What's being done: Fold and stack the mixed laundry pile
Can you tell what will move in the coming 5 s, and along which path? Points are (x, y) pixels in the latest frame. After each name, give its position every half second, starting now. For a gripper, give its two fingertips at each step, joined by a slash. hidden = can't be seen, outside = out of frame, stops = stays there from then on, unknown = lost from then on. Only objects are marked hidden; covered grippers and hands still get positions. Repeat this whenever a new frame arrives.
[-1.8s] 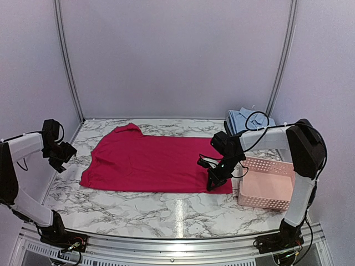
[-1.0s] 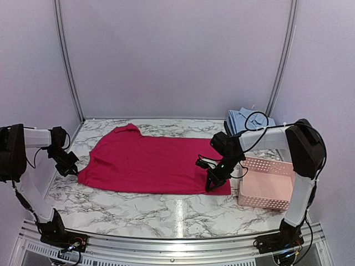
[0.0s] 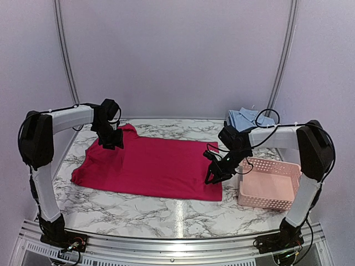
robot's left gripper: (114, 148)/(122, 147) (115, 154)/(123, 154) (115, 157)/(121, 158) (118, 158)/(118, 158) (125, 156)/(125, 156) (127, 156)/(133, 157) (74, 148)/(89, 139) (64, 179)/(69, 170) (71, 182)/(75, 174) (70, 176)/(70, 176) (63, 173)/(75, 160)
robot's right gripper: (206, 182)/(212, 182) (210, 184)/(216, 183) (211, 184)/(217, 184) (211, 186)/(218, 185) (212, 186)/(218, 186) (212, 186)/(218, 186) (198, 181)/(204, 179) (192, 193)/(197, 190) (195, 196)/(200, 193) (197, 196)/(202, 194) (198, 196)/(204, 193)

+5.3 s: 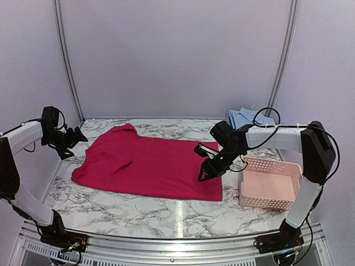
red T-shirt: (146, 166) (144, 168) (142, 173) stops
robot's left gripper: (74, 154)/(88, 140) (93, 174)/(103, 168) (81, 187)/(94, 178) (82, 160)/(98, 150) (82, 162)/(98, 152) (81, 162)/(97, 152) (79, 163)/(95, 153) (77, 153)/(94, 143) (83, 126)/(95, 118) (89, 136)/(96, 133) (90, 139)/(96, 138)
robot's right gripper: (199, 180)/(206, 178) (200, 185)/(206, 184) (201, 194)/(206, 192) (209, 176)/(212, 175) (209, 187)/(213, 186) (212, 188)/(212, 188) (219, 190)/(219, 190) (213, 181)/(221, 178) (205, 130)/(222, 127) (208, 144)/(217, 143) (208, 148)/(215, 146)

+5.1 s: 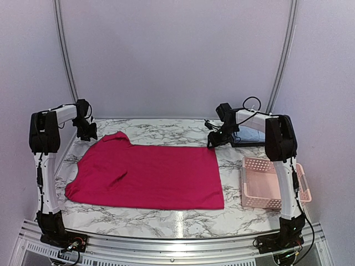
red T-shirt: (143, 175) (143, 175) (143, 175) (142, 174) (142, 173) (143, 177) (143, 179) stops
robot's left gripper: (91, 140)/(97, 139) (96, 139)/(103, 139) (102, 139)/(102, 139) (99, 133)/(99, 133) (95, 136)/(95, 136) (89, 146)/(89, 146) (87, 154)/(87, 154) (84, 156)/(84, 156) (84, 165)/(84, 165) (79, 162)/(87, 159) (85, 142)/(92, 139)
robot's right gripper: (208, 148)/(215, 146) (208, 149)/(215, 146) (212, 148)/(212, 148) (214, 147)/(214, 147) (217, 148)/(217, 148) (218, 153)/(218, 153) (218, 160)/(218, 160) (220, 161)/(220, 161) (220, 168)/(220, 168) (217, 169)/(223, 167) (200, 141)/(207, 139)

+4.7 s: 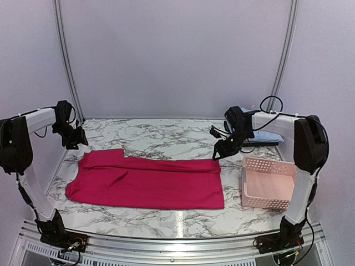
robot's left gripper: (79, 148)/(88, 144) (89, 148)/(96, 145) (96, 149)/(98, 149) (94, 136)/(94, 136) (90, 149)/(95, 148) (93, 151)/(93, 151) (91, 142)/(91, 142) (88, 173)/(88, 173) (74, 170)/(84, 169) (92, 157)/(104, 153) (111, 170)/(114, 168)
robot's right gripper: (213, 159)/(221, 157) (191, 147)/(198, 146) (192, 160)/(199, 159) (188, 157)/(194, 156) (168, 147)/(174, 148) (169, 150)/(175, 150) (173, 159)/(179, 159) (175, 161)/(181, 161) (177, 160)/(183, 160) (184, 162)/(190, 161) (195, 158)/(202, 158)

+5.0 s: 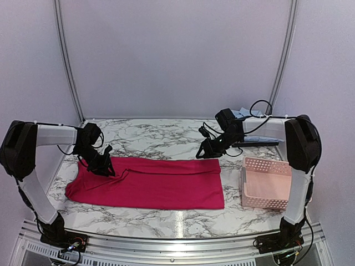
robot's left gripper: (110, 175)/(114, 174) (105, 158)/(117, 157) (107, 154)/(118, 153) (92, 158)/(102, 158) (119, 158)/(128, 162) (121, 164)/(128, 168) (119, 167)/(124, 170) (120, 168)/(120, 168) (118, 164)/(118, 164) (107, 157)/(117, 160) (94, 173)/(102, 171)
robot's right gripper: (197, 157)/(204, 157) (207, 154)/(213, 154) (207, 161)/(213, 159) (210, 162)/(212, 161) (207, 155)/(213, 152) (210, 172)/(216, 168) (214, 176)/(218, 173) (217, 175)/(217, 175) (218, 173)/(218, 173) (210, 170)/(218, 165) (194, 167)/(200, 164)

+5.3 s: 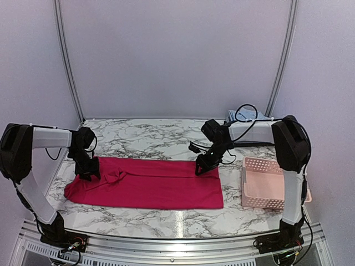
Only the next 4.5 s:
red T-shirt: (144, 183) (147, 179) (147, 179) (154, 177) (154, 177) (155, 177) (157, 176) (158, 176) (155, 172) (155, 171)
robot's left gripper: (91, 179)/(99, 177) (95, 159)/(104, 157) (104, 168)/(112, 167) (121, 146)/(129, 146) (124, 137)/(133, 137) (131, 147)/(138, 147) (145, 138)/(154, 138) (135, 149)/(144, 149) (138, 142)/(146, 142) (118, 115)/(137, 115)
robot's right gripper: (197, 175)/(202, 172) (201, 177)/(206, 175) (196, 169)/(199, 168) (194, 193)/(196, 192) (185, 177)/(187, 176) (181, 195)/(182, 194) (170, 192)/(173, 190) (168, 155)/(172, 154) (169, 153)/(173, 153) (178, 120)/(191, 117)

